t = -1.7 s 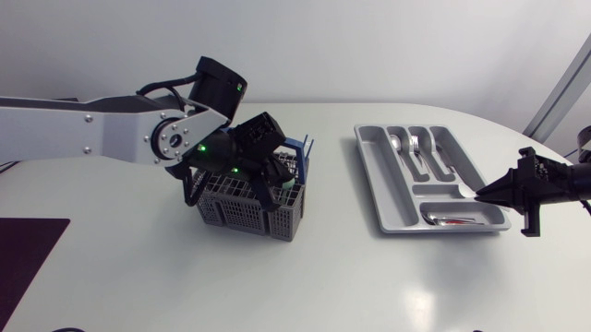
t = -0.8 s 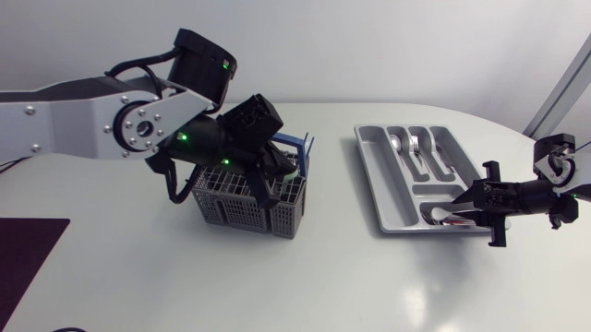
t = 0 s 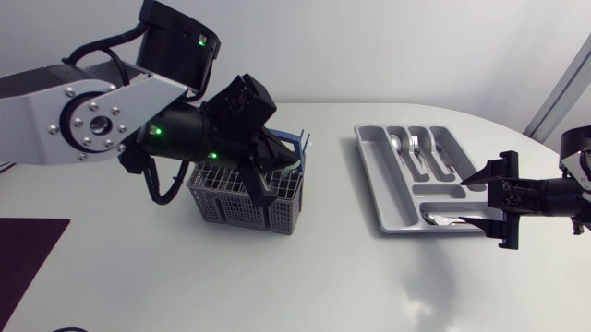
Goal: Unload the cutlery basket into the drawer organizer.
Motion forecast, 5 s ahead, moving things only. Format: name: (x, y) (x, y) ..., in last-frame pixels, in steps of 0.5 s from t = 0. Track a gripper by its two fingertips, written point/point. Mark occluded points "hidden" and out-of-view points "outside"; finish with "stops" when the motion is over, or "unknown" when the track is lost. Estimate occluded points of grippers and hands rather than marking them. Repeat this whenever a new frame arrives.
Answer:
mint green spoon: (288, 178) (287, 174) (287, 170) (287, 168) (287, 167) (288, 158) (298, 156) (318, 169) (334, 184) (342, 193) (345, 197)
robot's left gripper: (295, 168)/(295, 168) (293, 164)/(293, 164) (292, 157)/(292, 157) (292, 151)/(292, 151) (292, 152)/(292, 152) (288, 140)/(288, 140) (299, 142)/(299, 142) (326, 162)/(326, 162) (341, 184)/(341, 184) (348, 184)/(348, 184) (347, 184)/(348, 184)
robot's right gripper: (457, 221)/(458, 187) (454, 232)/(456, 197) (455, 232)/(456, 197) (455, 232)/(456, 197) (454, 234)/(456, 198) (456, 225)/(460, 185) (424, 221)/(429, 172) (376, 230)/(375, 179) (350, 214)/(347, 184) (341, 210)/(339, 196) (336, 207)/(336, 205)

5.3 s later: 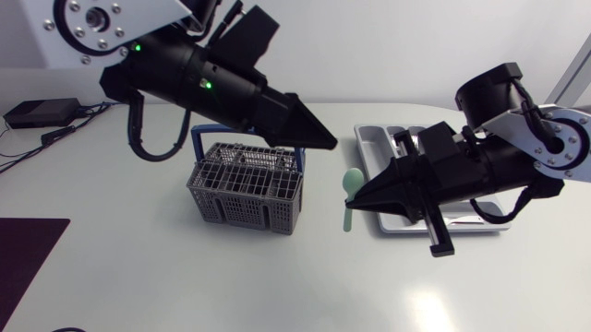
mint green spoon: (351, 197) (399, 196) (443, 188) (459, 190) (458, 202) (459, 213) (460, 219) stops
blue chopstick: (295, 160) (295, 160) (295, 160) (295, 160) (295, 160) (295, 160) (295, 160) (295, 160) (295, 160) (295, 168) (295, 181)
blue chopstick: (299, 163) (299, 163) (299, 163) (299, 163) (299, 163) (299, 163) (299, 163) (299, 163) (299, 163) (299, 171) (299, 183)
robot's left gripper: (323, 149)/(335, 156) (281, 171)/(286, 178) (289, 186)/(289, 187) (276, 146)/(279, 150) (226, 153)/(235, 161) (209, 149)/(219, 158) (178, 158)/(190, 166) (172, 189)/(175, 190) (185, 197)/(186, 197) (190, 191)/(190, 191) (196, 175)/(197, 176)
robot's right gripper: (345, 207)/(345, 206) (398, 200)/(398, 200) (434, 195)/(434, 195) (457, 187)/(457, 187) (452, 210)/(452, 210) (459, 220)/(459, 208) (440, 207)/(450, 169) (353, 178)/(357, 169) (311, 153)/(312, 152) (293, 161)/(293, 160) (336, 169)/(336, 169)

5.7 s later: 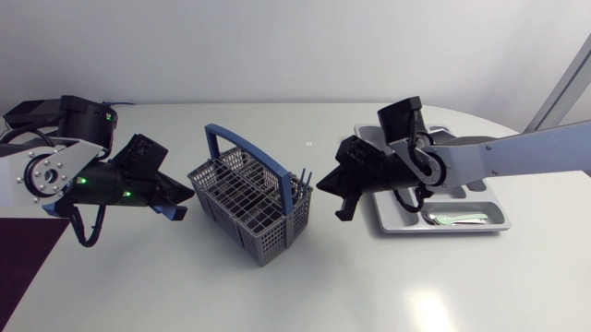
gray cutlery basket with blue handle: (250, 198) (255, 197) (260, 196) (265, 195) (265, 194) (267, 194) (267, 194) (262, 192) (255, 186) stops
blue chopstick: (295, 198) (291, 207) (287, 215) (283, 223) (284, 223) (290, 222) (290, 222) (227, 219) (201, 191) stops
blue chopstick: (299, 200) (296, 207) (293, 213) (290, 219) (291, 219) (295, 219) (295, 219) (236, 218) (207, 188) stops
robot's left gripper: (194, 200)/(195, 201) (198, 207)/(199, 207) (217, 188)/(217, 188) (237, 170)/(237, 170) (204, 187)/(204, 188) (221, 241)/(221, 242) (233, 239)/(233, 240) (212, 211)/(212, 211) (210, 179)/(211, 180) (183, 186)/(185, 187) (184, 195)/(188, 207)
robot's right gripper: (317, 189)/(317, 188) (309, 186)/(310, 186) (302, 207)/(303, 207) (299, 223)/(299, 223) (329, 167)/(329, 167) (315, 143)/(315, 142) (306, 150)/(306, 150) (315, 178)/(315, 178) (306, 203)/(306, 203) (315, 190)/(316, 188) (326, 201)/(341, 173)

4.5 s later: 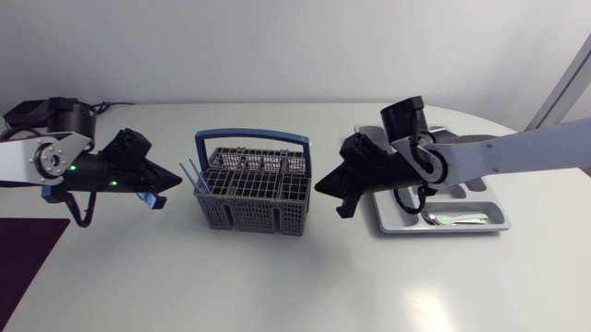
blue chopstick: (201, 191) (201, 191) (201, 191) (200, 189) (198, 185) (171, 160) (155, 125) (217, 151) (278, 177) (304, 184) (306, 181)
robot's left gripper: (183, 186)/(185, 187) (184, 195)/(188, 207) (190, 181)/(193, 193) (199, 187)/(199, 190) (194, 180)/(195, 181) (161, 148)/(161, 149) (147, 116)/(147, 117) (224, 137)/(224, 138) (289, 168)/(289, 169) (300, 173)/(300, 174) (292, 161)/(294, 168)
robot's right gripper: (315, 190)/(316, 188) (326, 201)/(341, 173) (331, 212)/(346, 180) (337, 215)/(353, 180) (339, 225)/(355, 189) (341, 220)/(358, 181) (349, 217)/(368, 173) (326, 224)/(347, 174) (304, 208)/(318, 178) (302, 200)/(306, 190) (303, 200)/(304, 199)

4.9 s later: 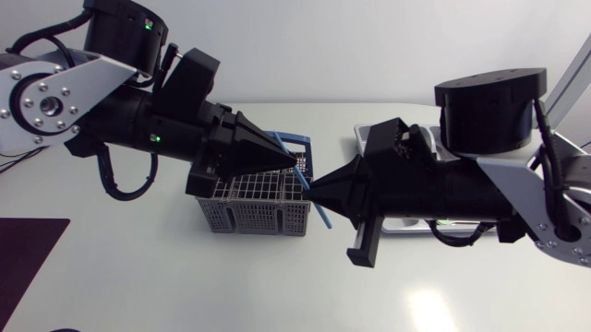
blue chopstick: (303, 180) (319, 187) (372, 166) (388, 155) (382, 173) stops
blue chopstick: hidden (209, 192) (209, 192) (209, 192) (209, 192) (209, 192) (209, 192) (203, 182) (189, 157) (179, 130) (216, 130)
robot's left gripper: (295, 168)/(296, 171) (240, 86)/(252, 102) (179, 123)/(199, 145) (177, 170)/(192, 194) (185, 174)/(199, 199) (193, 173)/(207, 197) (202, 173)/(212, 187) (204, 180)/(207, 184) (197, 171)/(198, 172) (167, 109)/(168, 111) (215, 125)/(216, 126)
robot's right gripper: (302, 196)/(302, 195) (320, 199)/(321, 198) (372, 174)/(372, 173) (389, 159)/(390, 159) (382, 178)/(383, 178) (374, 180)/(401, 178) (380, 169)/(414, 167) (379, 173)/(413, 170) (376, 175)/(411, 171) (351, 154)/(389, 129) (317, 185)/(348, 141)

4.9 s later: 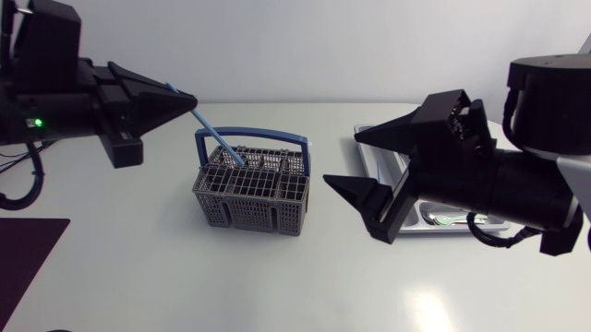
blue chopstick: (206, 125) (257, 150) (284, 165) (290, 168) (317, 163) (359, 155) (382, 158) (381, 172) stops
robot's left gripper: (199, 112)/(200, 113) (258, 150)/(259, 150) (279, 147)/(280, 148) (284, 151)/(285, 152) (268, 120)/(283, 132) (171, 67)/(203, 76) (148, 133)/(182, 146) (155, 158)/(187, 174) (202, 177)/(208, 182) (216, 185)/(218, 187) (222, 188)/(224, 190)
robot's right gripper: (321, 180)/(355, 138) (295, 218)/(315, 173) (295, 214)/(309, 184) (297, 200)/(302, 188) (301, 199)/(301, 197) (376, 159)/(377, 159) (384, 177)/(385, 177) (368, 168)/(384, 164) (314, 170)/(315, 169) (299, 182)/(300, 182) (310, 181)/(310, 181)

